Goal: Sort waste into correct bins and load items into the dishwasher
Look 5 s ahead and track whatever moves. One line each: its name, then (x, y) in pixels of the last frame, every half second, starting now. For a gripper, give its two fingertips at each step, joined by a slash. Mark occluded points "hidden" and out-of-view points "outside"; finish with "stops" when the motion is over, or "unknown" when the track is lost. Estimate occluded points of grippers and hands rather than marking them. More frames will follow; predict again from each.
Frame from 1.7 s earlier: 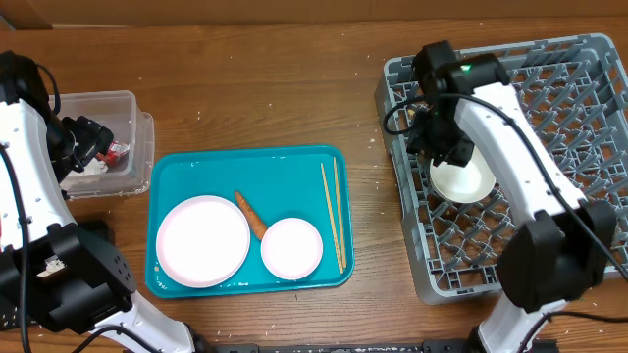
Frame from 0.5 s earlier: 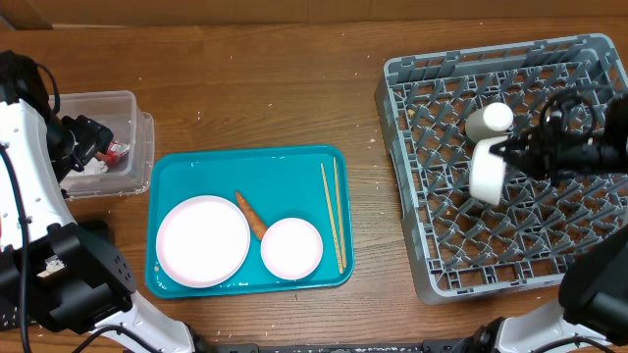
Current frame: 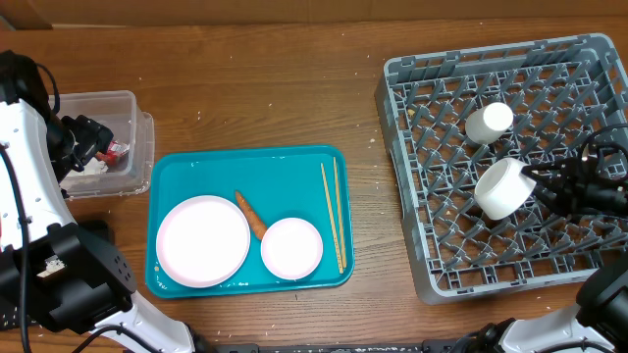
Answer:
white bowl: (504, 188) (510, 208) (511, 212) (511, 212) (511, 212) (511, 212) hidden (511, 212) stops
small pink bowl: (291, 248) (291, 248) (291, 248) (291, 248) (291, 248) (300, 249) (353, 148) (498, 89) (545, 111) (551, 143) (548, 157)
robot's right gripper: (515, 175)/(516, 184) (578, 150)/(612, 194) (396, 122)/(440, 137) (271, 233)/(318, 215) (247, 270)/(281, 247) (278, 265)/(280, 264) (288, 167)/(288, 167) (534, 70)/(534, 70) (567, 108)/(566, 109) outside (384, 107)/(439, 123)

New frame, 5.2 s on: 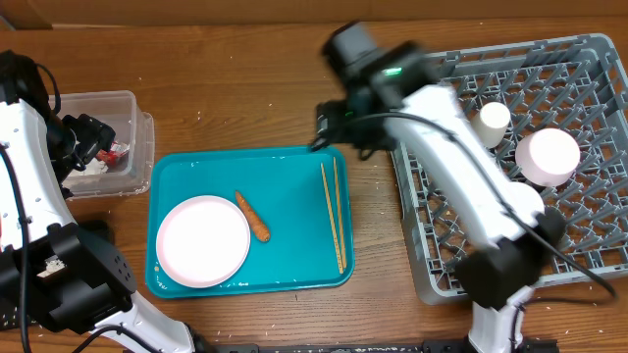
wooden chopstick: (332, 218) (332, 218) (332, 218) (332, 218) (318, 222) (383, 137) (438, 132) (429, 145) (420, 158) (416, 163) (416, 163)
robot's right gripper: (321, 149)/(364, 149) (315, 199)/(345, 195) (295, 221)/(324, 213) (308, 219)/(337, 210) (317, 220)/(321, 219) (393, 125)/(393, 125) (435, 134)/(435, 134) (414, 144)/(423, 145) (319, 188)/(361, 186) (310, 216)/(346, 212) (314, 222)/(344, 218)

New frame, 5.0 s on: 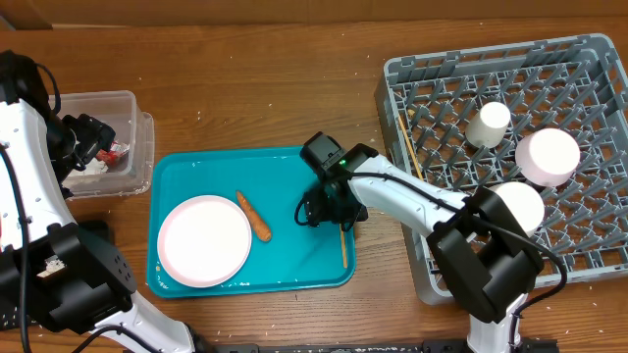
wooden chopstick: (339, 213) (335, 214) (367, 155) (408, 116) (420, 148) hidden hidden hidden hidden hidden hidden
robot's left gripper: (73, 194)/(107, 151) (73, 194)/(107, 151) (73, 194)/(107, 151) (73, 194)/(107, 151) (73, 194)/(107, 151) (73, 194)/(107, 151) (99, 204)/(131, 159) (190, 181)/(235, 158) (220, 185)/(263, 173) (260, 230)/(299, 215) (249, 223)/(287, 209)
robot's right gripper: (314, 222)/(344, 218) (332, 217)/(336, 217) (324, 173)/(324, 173) (439, 104)/(440, 104) (419, 135)/(435, 135) (328, 132)/(371, 132) (266, 188)/(314, 176) (433, 77)/(479, 104) (355, 87)/(398, 104) (365, 88)/(410, 107) (368, 92)/(414, 110)

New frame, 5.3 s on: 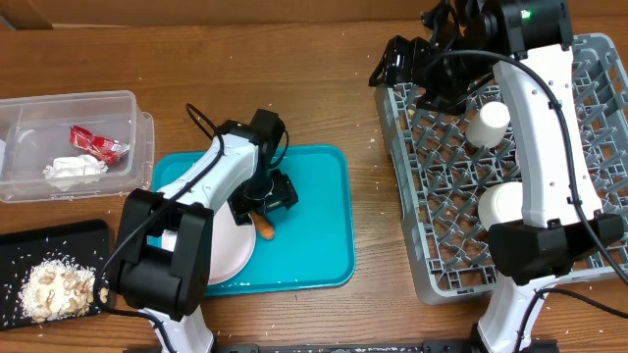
orange carrot: (256, 216) (261, 213) (256, 215) (255, 216) (255, 216) (255, 216) (256, 216) (261, 215) (274, 212) (271, 206) (159, 189)
robot's left gripper: (250, 223)/(285, 208) (234, 229)/(270, 215) (242, 221)/(280, 205) (257, 210)/(293, 196) (249, 213)/(285, 198) (250, 212)/(286, 196) (251, 211)/(286, 195) (255, 219)/(289, 202) (275, 219)/(295, 211) (278, 214)/(285, 211) (173, 176)/(177, 171)

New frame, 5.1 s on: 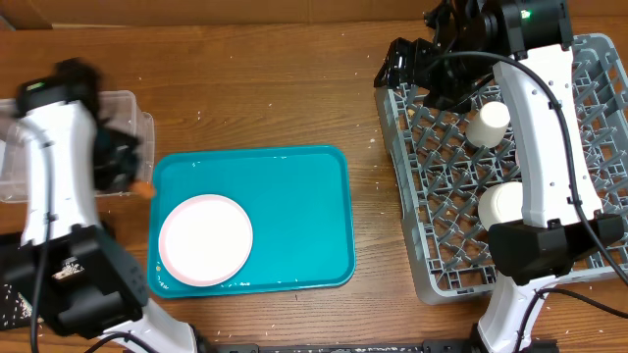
orange carrot: (129, 184) (75, 267) (77, 272) stops
pink plate: (205, 240) (205, 240) (205, 240) (205, 240) (205, 240) (205, 240) (205, 240) (250, 229) (311, 172) (460, 90) (473, 83)
robot's left gripper: (128, 188)/(131, 183) (69, 275)/(70, 268) (62, 292)/(69, 267) (134, 209)/(163, 170) (105, 187)/(135, 153) (39, 158)/(69, 110) stops
robot's right gripper: (373, 93)/(420, 110) (375, 93)/(423, 109) (375, 93)/(423, 110) (349, 104)/(394, 116) (304, 133)/(354, 137) (243, 246)/(282, 228) (242, 239)/(273, 224) (290, 216)/(310, 211) (346, 187)/(346, 187) (531, 112)/(531, 112) (515, 107)/(515, 107)

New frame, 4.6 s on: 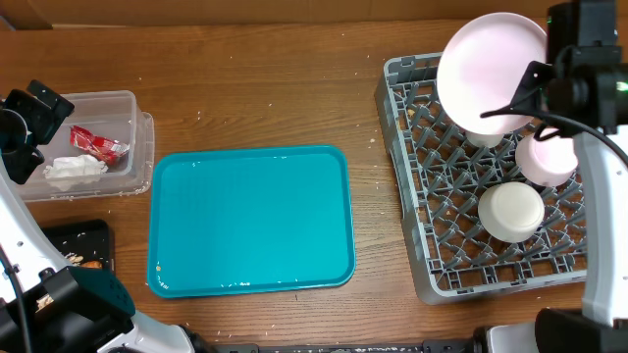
pink plate: (495, 74) (468, 85) (451, 97) (451, 104) stops
robot's left gripper: (39, 159)/(70, 111) (39, 159)/(70, 111) (39, 159)/(70, 111) (39, 159)/(70, 111) (39, 159)/(70, 111) (39, 159)/(70, 111) (39, 159)/(70, 111) (39, 159)/(70, 111) (40, 159)/(70, 111) (39, 159)/(70, 111) (108, 113)/(158, 86)
robot's right gripper: (540, 110)/(540, 110) (504, 105)/(504, 105) (457, 108)/(488, 107) (446, 120)/(514, 135) (456, 175)/(527, 172) (437, 173)/(501, 155) (416, 206)/(471, 180) (432, 202)/(489, 188) (427, 210)/(479, 198) stops

